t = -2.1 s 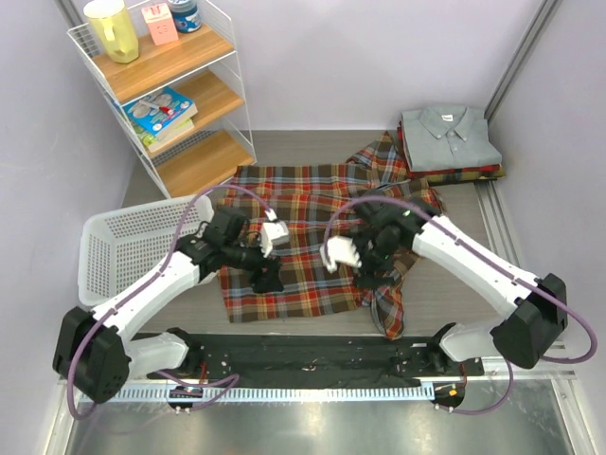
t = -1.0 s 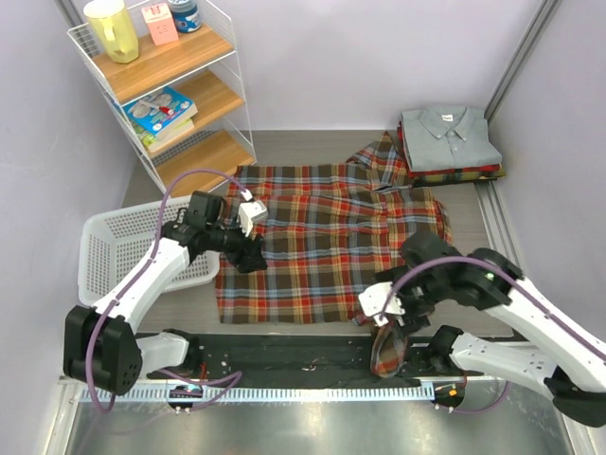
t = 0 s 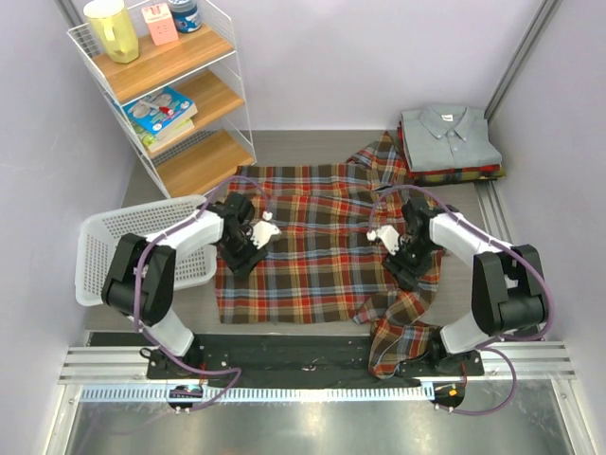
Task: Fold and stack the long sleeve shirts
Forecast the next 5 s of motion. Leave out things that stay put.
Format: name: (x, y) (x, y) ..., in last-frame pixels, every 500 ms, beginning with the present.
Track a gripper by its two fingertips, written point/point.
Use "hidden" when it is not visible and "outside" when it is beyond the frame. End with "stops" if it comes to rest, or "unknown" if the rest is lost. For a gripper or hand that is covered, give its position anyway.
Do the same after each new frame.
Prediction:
red and brown plaid shirt: (337, 250) (335, 253) (335, 255) (334, 261) (333, 263) (332, 264) (332, 264) (332, 264) (333, 263) (334, 259) (335, 257)
robot's left gripper: (239, 269)/(246, 280) (239, 285)/(244, 297) (249, 251)/(256, 262) (241, 280)/(248, 293) (256, 213)/(268, 229) (250, 210)/(264, 223) (249, 207)/(264, 220) (246, 209)/(262, 222) (246, 207)/(262, 220) (243, 188)/(264, 206) (279, 151)/(299, 174)
robot's right gripper: (404, 293)/(412, 280) (411, 288)/(417, 274) (400, 248)/(410, 239) (402, 265)/(412, 256) (384, 200)/(404, 184) (384, 203)/(393, 197) (382, 185)/(391, 180) (375, 206)/(387, 200) (386, 200)/(386, 199) (402, 123)/(402, 123) (384, 117)/(384, 117)

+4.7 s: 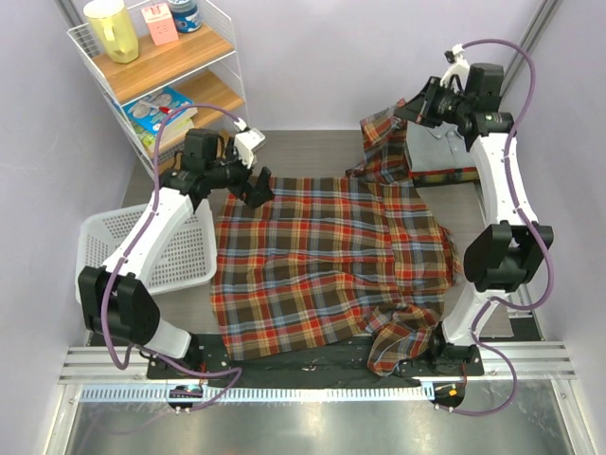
robot's left gripper: (253, 174)/(274, 195) (313, 137)/(331, 162) (351, 133)/(367, 167) (359, 143)/(359, 144) (357, 154)/(357, 155) (362, 160)/(362, 160) (335, 147)/(343, 170) (266, 151)/(273, 162) (249, 169)/(254, 180) (244, 173)/(247, 182) (246, 180)/(246, 180)
robot's right gripper: (395, 113)/(395, 113) (381, 119)/(382, 119) (379, 126)/(379, 126) (371, 137)/(373, 138) (398, 169)/(420, 141) (370, 191)/(381, 161) (375, 152)/(375, 151) (383, 136)/(384, 135) stops

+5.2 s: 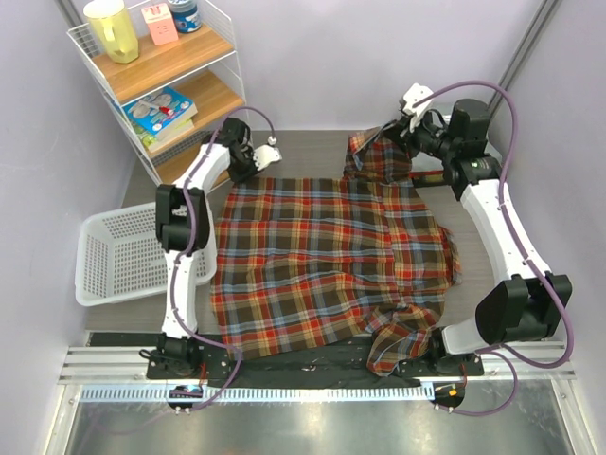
red and brown plaid shirt: (334, 259) (334, 257) (336, 266) (337, 279) (336, 283) (335, 283) (335, 281) (336, 274) stops
robot's left gripper: (245, 181)/(245, 181) (240, 171)/(240, 171) (232, 192)/(232, 192) (231, 225)/(231, 226) (231, 244)/(232, 253) (244, 230)/(249, 240) (250, 236)/(257, 241) (256, 220)/(271, 232) (295, 180)/(303, 218) (357, 233)/(353, 272) (369, 229)/(369, 250)
robot's right gripper: (386, 131)/(387, 130) (401, 125)/(402, 124) (422, 142)/(423, 141) (423, 176)/(424, 175) (408, 202)/(409, 201) (385, 207)/(385, 206) (380, 225)/(380, 224) (381, 193)/(382, 193) (379, 214)/(379, 213) (381, 234)/(381, 233) (382, 243)/(382, 242)

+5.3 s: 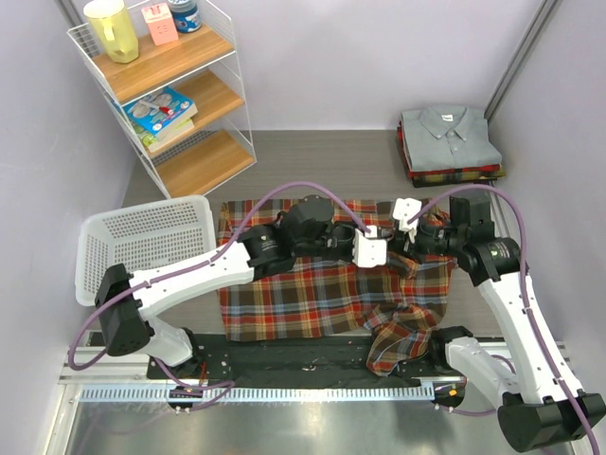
red and brown plaid shirt: (336, 274) (336, 274) (337, 274) (337, 274) (337, 274) (337, 274) (337, 271) (338, 263) (339, 255) (339, 249) (339, 249)
robot's left gripper: (378, 239)/(378, 240) (354, 283)/(354, 284) (375, 297)/(375, 297) (308, 226)/(308, 226) (284, 221)/(284, 221) (253, 221)/(266, 222) (259, 219)/(272, 224) (252, 211)/(263, 214) (258, 214)/(273, 223) (287, 278)/(293, 297) (265, 272)/(276, 290)
robot's right gripper: (381, 244)/(382, 243) (391, 253)/(402, 226) (391, 218)/(402, 204) (390, 222)/(402, 213) (394, 232)/(405, 225) (407, 225)/(416, 220) (412, 231)/(420, 226) (409, 218)/(417, 213) (414, 226)/(429, 208) (416, 303)/(416, 275) (409, 328)/(398, 304)

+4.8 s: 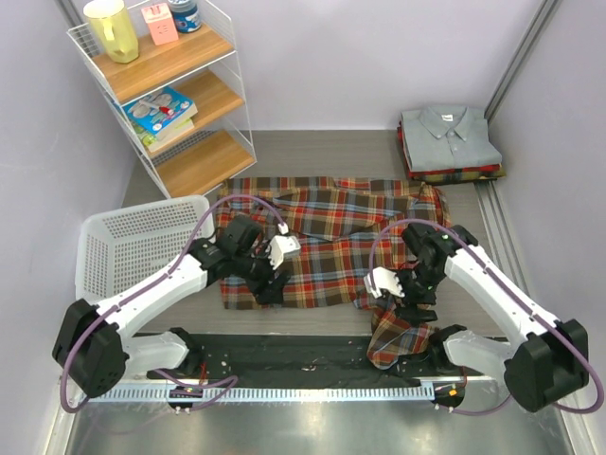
red and brown plaid shirt: (339, 249) (339, 249) (339, 249) (336, 247) (334, 245) (333, 244) (333, 239) (333, 228) (331, 220) stops
robot's left gripper: (274, 280)/(283, 299) (255, 263)/(268, 278) (251, 261)/(264, 276) (241, 281)/(246, 296) (236, 303)/(235, 320) (237, 306)/(236, 311) (243, 291)/(243, 291) (234, 253)/(234, 253) (232, 223)/(232, 224) (237, 213)/(237, 214) (242, 207)/(242, 207)
robot's right gripper: (411, 325)/(402, 298) (408, 336)/(392, 313) (405, 346)/(393, 331) (397, 317)/(397, 317) (402, 297)/(402, 297) (407, 289)/(407, 288) (412, 268)/(412, 268) (429, 218)/(429, 217) (416, 181)/(416, 180) (415, 180)/(415, 179) (420, 181)/(420, 181)

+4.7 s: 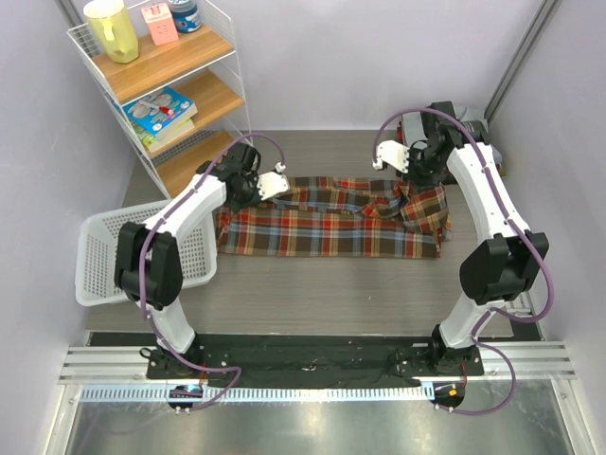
red and brown plaid shirt: (332, 217) (332, 217) (332, 219) (331, 219) (331, 219) (331, 219) (331, 219) (331, 220) (332, 235) (336, 250) (337, 250)
robot's left gripper: (241, 205)/(241, 205) (239, 213)/(239, 213) (234, 221)/(234, 221) (237, 226)/(237, 226) (238, 224)/(238, 224) (233, 215)/(237, 221) (242, 219)/(249, 228) (250, 242)/(253, 246) (252, 267)/(252, 267) (250, 257)/(264, 279) (254, 234)/(275, 261)
robot's right gripper: (420, 183)/(420, 182) (420, 181)/(420, 181) (417, 189)/(417, 188) (418, 195)/(418, 194) (416, 193)/(416, 193) (390, 193)/(391, 187) (427, 206)/(442, 194) (422, 251)/(429, 248) (434, 283)/(439, 280) (438, 265)/(454, 258) (425, 255)/(440, 253)

